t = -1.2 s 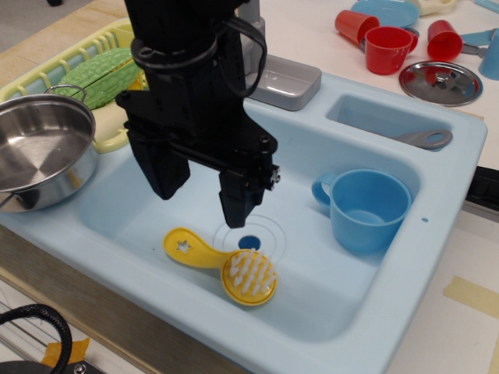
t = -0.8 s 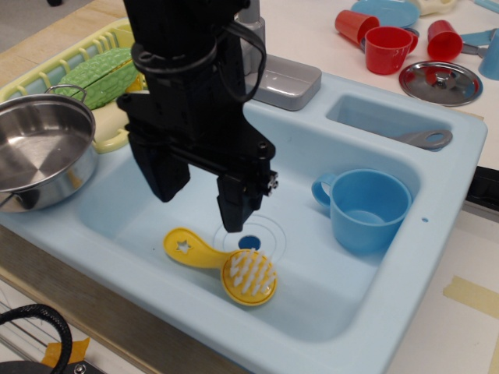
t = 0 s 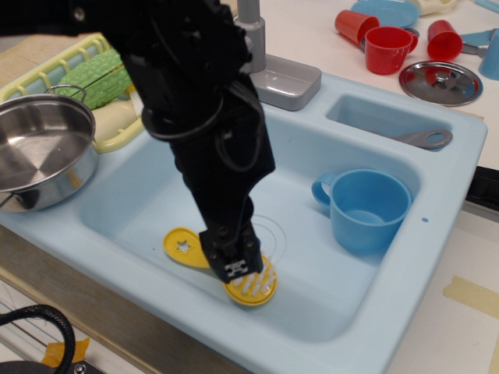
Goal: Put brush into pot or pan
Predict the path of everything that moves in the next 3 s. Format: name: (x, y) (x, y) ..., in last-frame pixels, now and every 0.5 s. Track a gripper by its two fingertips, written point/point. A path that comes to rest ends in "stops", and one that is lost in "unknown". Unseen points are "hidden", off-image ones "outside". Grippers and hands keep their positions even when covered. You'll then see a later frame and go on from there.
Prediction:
yellow dish brush: (223, 266) (223, 266) (223, 266) (217, 227) (218, 161) (157, 113) (76, 96)
black robot gripper: (233, 216)/(227, 277) (242, 227)/(237, 289) (249, 246)/(243, 301) (251, 231)/(248, 278) (262, 168)/(264, 212) (202, 123)/(204, 171) (120, 104)/(123, 150)

